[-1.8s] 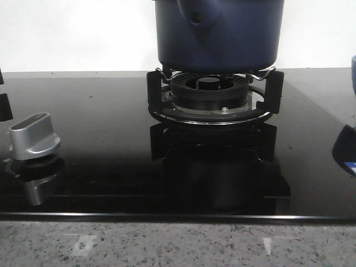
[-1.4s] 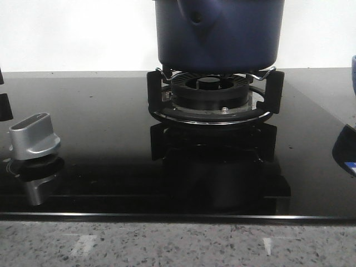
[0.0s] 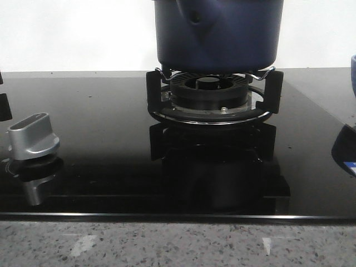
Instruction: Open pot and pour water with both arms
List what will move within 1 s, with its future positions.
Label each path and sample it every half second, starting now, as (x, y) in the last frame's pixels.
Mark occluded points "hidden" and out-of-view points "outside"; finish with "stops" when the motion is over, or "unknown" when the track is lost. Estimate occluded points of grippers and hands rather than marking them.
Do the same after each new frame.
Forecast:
blue bowl: (354, 76) (350, 58) (344, 23)

